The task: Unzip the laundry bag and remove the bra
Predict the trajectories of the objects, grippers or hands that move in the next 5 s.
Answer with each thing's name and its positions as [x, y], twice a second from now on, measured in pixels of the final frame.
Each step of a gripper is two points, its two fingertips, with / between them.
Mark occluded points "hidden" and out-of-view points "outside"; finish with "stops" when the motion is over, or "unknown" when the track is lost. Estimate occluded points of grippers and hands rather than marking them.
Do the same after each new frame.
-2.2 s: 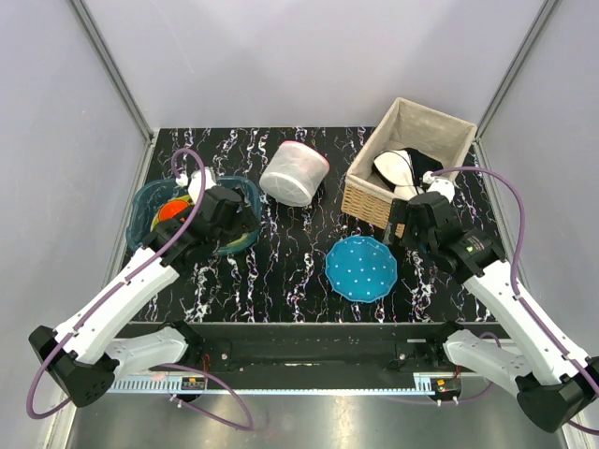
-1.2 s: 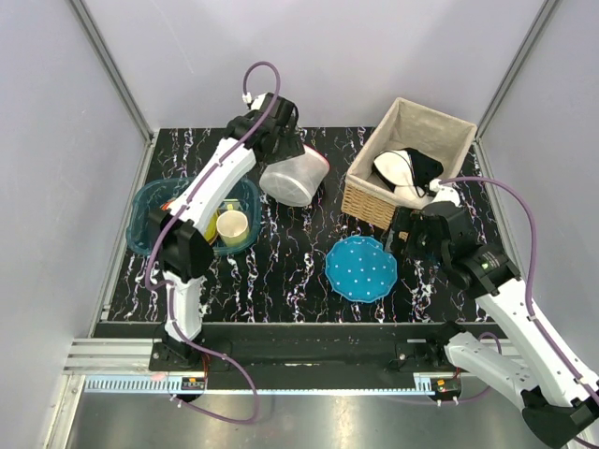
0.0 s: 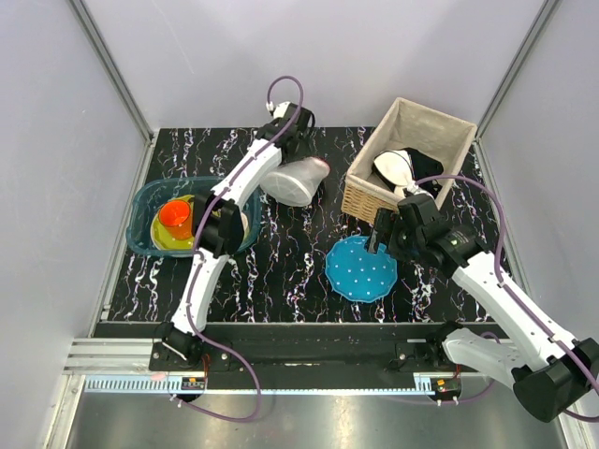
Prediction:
white mesh laundry bag with pink zipper: [295, 181] [278, 183] [296, 203] [303, 246] [307, 262] [310, 262] [307, 256] [292, 238] [291, 235] [291, 233] [300, 238]
robot's left gripper: [285, 160]/[305, 154] [290, 157]/[290, 157] [305, 190]/[305, 190] [331, 257]/[331, 257] [298, 224]/[329, 231] [303, 260]/[328, 259] [314, 255]/[314, 255] [293, 242]/[293, 242] [303, 233]/[303, 233] [294, 224]/[294, 224] [294, 227]/[294, 227]
robot's right gripper: [367, 246]/[398, 253] [358, 244]/[387, 250] [359, 231]/[388, 237] [371, 228]/[400, 235] [380, 235]/[410, 242] [381, 242]/[411, 249] [362, 249]/[390, 251] [329, 249]/[345, 251] [321, 245]/[327, 247] [318, 244]/[318, 243] [322, 243]/[316, 240]

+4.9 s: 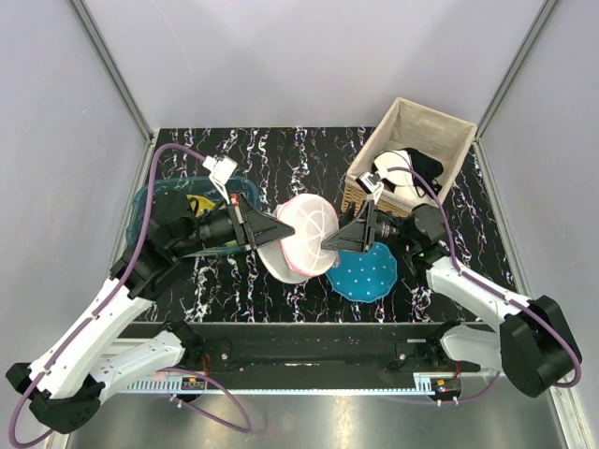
white mesh laundry bag with pink zipper: [299, 239] [313, 231] [334, 245] [338, 246] [339, 247] [342, 246] [345, 250] [322, 249] [296, 251] [276, 260] [274, 261]
robot's left gripper: [294, 228]/[294, 228] [286, 220]/[286, 220] [270, 237]/[294, 228] [289, 282]/[306, 265] [310, 259]/[317, 240] [317, 255]/[325, 231] [323, 254]/[325, 248] [298, 238]/[298, 238] [280, 241]/[280, 241] [274, 245]/[274, 245] [274, 245]/[274, 245]
robot's right gripper: [321, 244]/[315, 240] [332, 238]/[332, 238] [331, 240]/[331, 240] [328, 237]/[328, 237] [334, 240]/[334, 240] [338, 240]/[338, 240] [338, 239]/[339, 240] [348, 235]/[364, 242] [310, 267]/[326, 266] [293, 262]/[307, 262] [291, 263]/[299, 263]

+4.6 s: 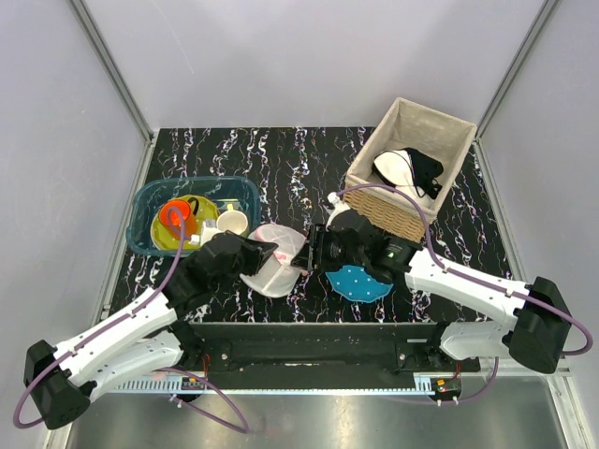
white mesh laundry bag with pink zipper: [274, 261] [274, 262] [273, 262] [274, 262] [285, 258] [297, 248] [306, 254] [307, 254] [307, 247] [306, 241] [307, 240]
robot's left gripper: [274, 245]/[274, 245] [274, 245]/[274, 245] [272, 247]/[272, 247] [271, 248]/[271, 248] [286, 238]/[286, 238] [301, 223]/[312, 216] [301, 240]/[325, 231] [310, 250]/[329, 242] [319, 247]/[319, 247] [293, 224]/[293, 224] [282, 215]/[303, 201]
robot's right gripper: [293, 262]/[306, 262] [291, 264]/[299, 264] [293, 263]/[298, 263] [295, 263]/[295, 263] [321, 272]/[321, 272] [320, 271]/[320, 271] [317, 272]/[317, 272] [322, 273]/[322, 273] [324, 272]/[324, 272] [327, 279]/[327, 279] [314, 264]/[314, 264]

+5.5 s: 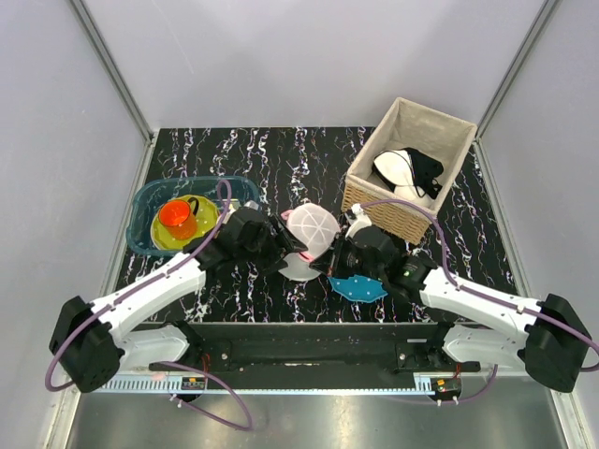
white mesh laundry bag with pink zipper: [308, 241] [308, 249] [309, 246] [310, 247] [310, 247] [305, 248] [303, 250] [306, 254] [306, 262] [302, 264] [301, 264]
robot's left gripper: [287, 262]/[305, 247] [295, 241]/[295, 241] [285, 221]/[307, 209] [277, 259]/[301, 246] [301, 249]/[301, 249] [291, 223]/[301, 218] [274, 247]/[298, 235] [300, 253]/[301, 253] [294, 236]/[294, 236] [281, 267]/[309, 256] [290, 280]/[311, 270]
robot's right gripper: [311, 264]/[311, 264] [333, 273]/[333, 273] [322, 273]/[322, 273] [318, 274]/[318, 274] [327, 276]/[327, 276] [334, 279]/[334, 279] [321, 273]/[321, 273] [321, 276]/[321, 276] [340, 297]/[340, 297] [325, 280]/[325, 280] [320, 279]/[320, 279]

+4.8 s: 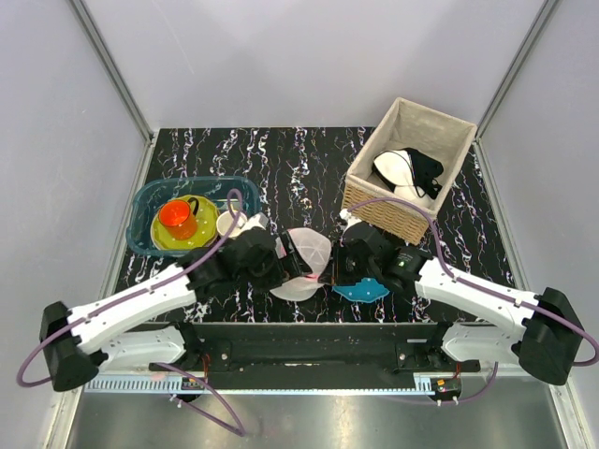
white mesh laundry bag with pink zipper: [300, 265] [301, 262] [305, 259] [305, 261] [304, 264] [309, 264] [320, 267] [327, 270] stops
red bra: hidden [300, 255] [302, 255] [302, 257] [302, 260] [305, 258] [306, 257] [303, 255] [298, 255] [317, 221] [353, 162]
robot's left gripper: [282, 282]/[310, 270] [298, 264]/[298, 264] [286, 253]/[286, 253] [288, 261]/[288, 261] [290, 261]/[290, 261] [290, 261]/[290, 261] [289, 259]/[289, 259] [287, 267]/[287, 267] [286, 269]/[286, 269] stops
robot's right gripper: [320, 279]/[320, 279] [324, 281]/[324, 281] [333, 291]/[333, 291] [318, 268]/[342, 266] [295, 255]/[325, 250] [337, 254]/[361, 253] [360, 267]/[371, 267] [312, 258]/[335, 254] [307, 262]/[307, 262] [313, 213]/[313, 213] [379, 121]/[379, 121]

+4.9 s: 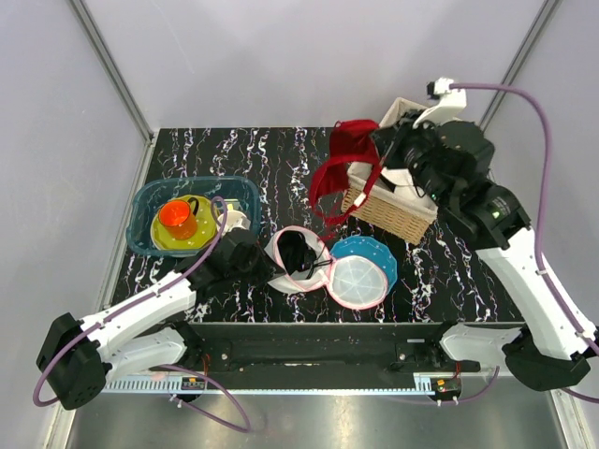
white mesh laundry bag with pink zipper: [327, 269] [327, 269] [327, 269] [327, 269] [327, 269] [323, 268] [321, 267] [321, 262] [312, 217] [282, 191] [273, 185]
red bra: [345, 166] [407, 129] [431, 139] [426, 165] stops
black bra: [298, 254] [298, 254] [298, 254] [298, 254] [298, 254] [291, 254] [325, 244] [372, 133] [425, 174] stops
robot's left gripper: [283, 271]/[283, 271] [283, 272]/[283, 272] [282, 272]/[282, 272] [281, 271]/[281, 271] [281, 273]/[281, 273] [279, 272]/[279, 272] [276, 272]/[276, 272] [285, 257]/[285, 257] [299, 186]/[299, 186] [251, 153]/[280, 137] [242, 203]/[271, 192]
robot's right gripper: [373, 130]/[373, 130] [450, 61]/[450, 61] [424, 113]/[448, 125] [317, 243]/[333, 243] [296, 262]/[314, 261] [302, 254]/[302, 254] [309, 195]/[309, 195] [425, 68]/[425, 68] [432, 131]/[451, 148] [434, 130]/[454, 148] [370, 178]/[396, 190]

